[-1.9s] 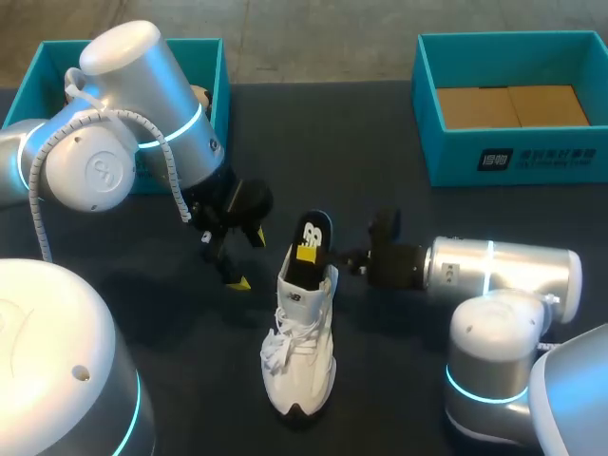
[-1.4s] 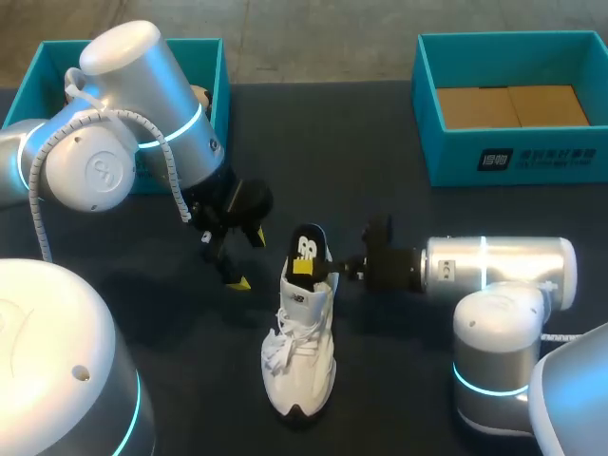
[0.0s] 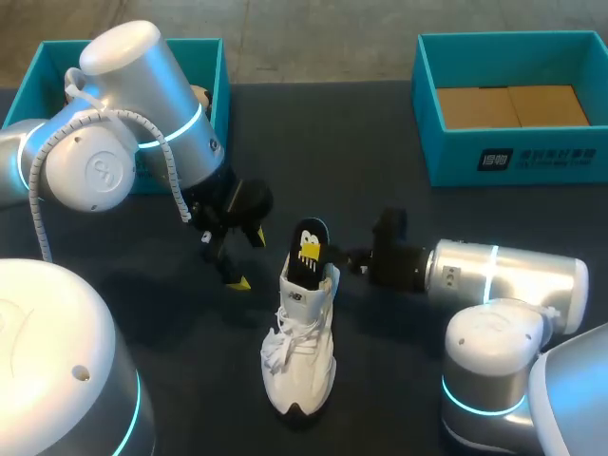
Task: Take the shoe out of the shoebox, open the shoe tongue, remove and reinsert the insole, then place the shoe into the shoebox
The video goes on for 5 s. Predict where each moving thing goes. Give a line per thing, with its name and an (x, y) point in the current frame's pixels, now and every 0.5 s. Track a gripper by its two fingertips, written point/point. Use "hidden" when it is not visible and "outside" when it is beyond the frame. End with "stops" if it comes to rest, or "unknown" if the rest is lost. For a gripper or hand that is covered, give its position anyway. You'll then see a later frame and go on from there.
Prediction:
black insole: (303, 300) (301, 309) (300, 315) (300, 313) (302, 311) (303, 310) (300, 317) stops
robot's right gripper: (303, 250)/(304, 250) (300, 264)/(301, 264) (295, 273)/(296, 273) (296, 257)/(304, 258) (303, 252)/(314, 252) (313, 255)/(313, 255) (304, 274)/(305, 274) (298, 253)/(308, 256) (305, 251)/(317, 253) (307, 257)/(309, 257) (302, 273)/(303, 274)

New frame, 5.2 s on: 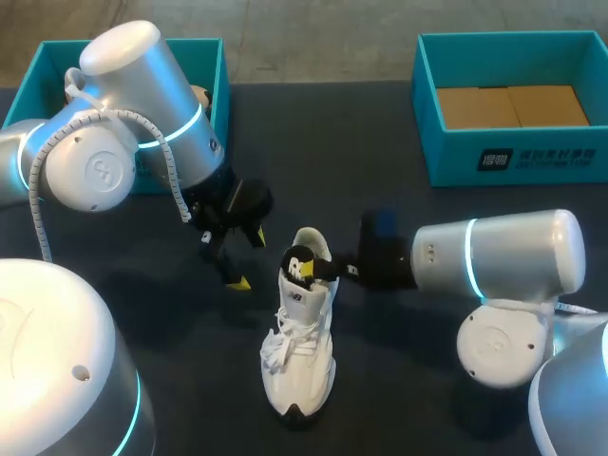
robot's left gripper: (258, 248)/(245, 287) (258, 248)/(245, 287) (258, 248)/(245, 287) (258, 248)/(245, 287) (243, 226)/(230, 264) (210, 206)/(188, 243) (190, 194)/(161, 228) (180, 191)/(138, 218) (153, 163)/(107, 189) (148, 144)/(101, 168) (149, 143)/(102, 167)
robot's right gripper: (302, 273)/(303, 273) (292, 248)/(314, 250) (287, 242)/(318, 244) (295, 250)/(329, 250) (297, 247)/(334, 246) (291, 243)/(335, 244) (289, 238)/(335, 238) (281, 243)/(329, 237) (275, 255)/(322, 250) (296, 249)/(303, 248) (301, 247)/(301, 247)

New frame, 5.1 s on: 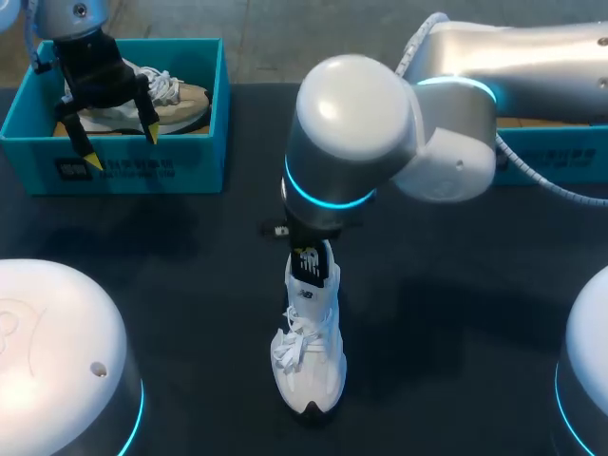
robot's right gripper: (301, 247)/(301, 247) (304, 261)/(304, 261) (307, 255)/(307, 255) (309, 269)/(309, 269) (311, 291)/(311, 291) (310, 290)/(310, 290) (315, 261)/(315, 261) (313, 248)/(313, 248) (312, 258)/(312, 258) (311, 251)/(311, 251) (310, 263)/(310, 263)

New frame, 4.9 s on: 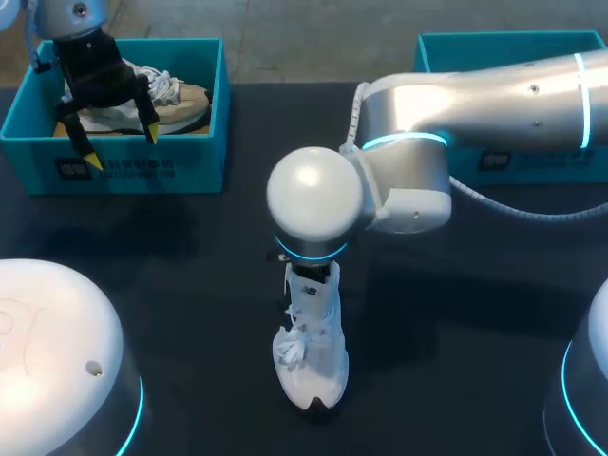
robot's right gripper: (309, 257)/(309, 257) (314, 270)/(314, 270) (315, 277)/(315, 277) (311, 267)/(311, 267) (314, 272)/(314, 272) (313, 304)/(313, 304) (312, 282)/(312, 282) (315, 296)/(315, 296) (314, 282)/(314, 282) (314, 264)/(314, 264) (313, 250)/(313, 250)

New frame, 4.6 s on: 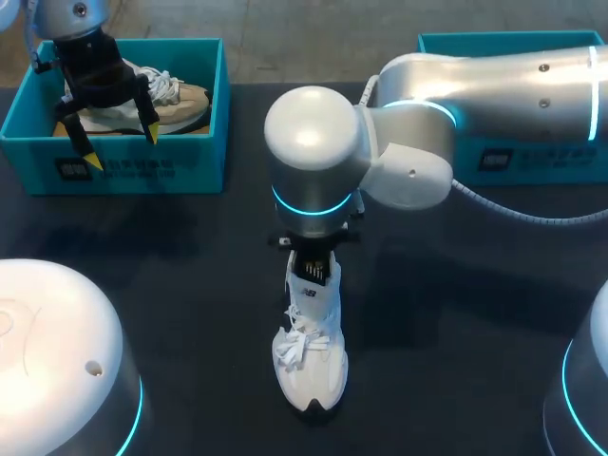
white sneaker: (312, 325) (311, 318) (310, 312) (307, 316) (307, 321) (307, 320) (307, 316) (308, 312) (307, 315) (307, 319) (308, 322)
robot's right gripper: (314, 262)/(314, 262) (313, 248)/(313, 248) (312, 240)/(312, 240) (312, 251)/(312, 251) (308, 258)/(308, 258) (310, 250)/(310, 250) (309, 245)/(309, 245) (311, 241)/(311, 241) (317, 251)/(317, 251) (315, 263)/(315, 263) (317, 281)/(317, 281)

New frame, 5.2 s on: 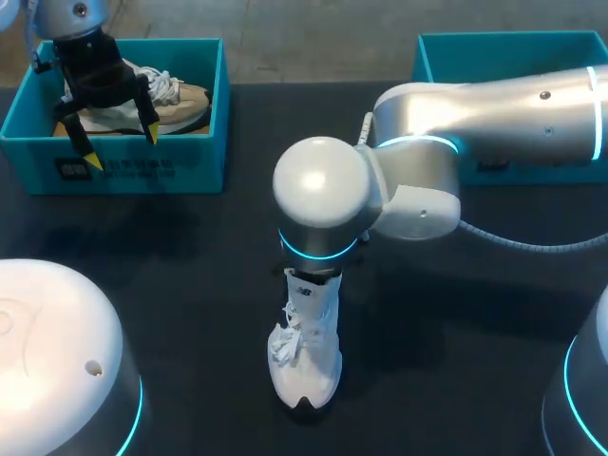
robot's right gripper: (316, 281)/(316, 281) (311, 260)/(311, 260) (312, 286)/(312, 286) (312, 289)/(312, 289) (315, 269)/(315, 269) (315, 278)/(315, 278) (312, 281)/(313, 281) (304, 277)/(323, 279) (291, 277)/(333, 282) (281, 282)/(332, 288) (278, 289)/(330, 292)

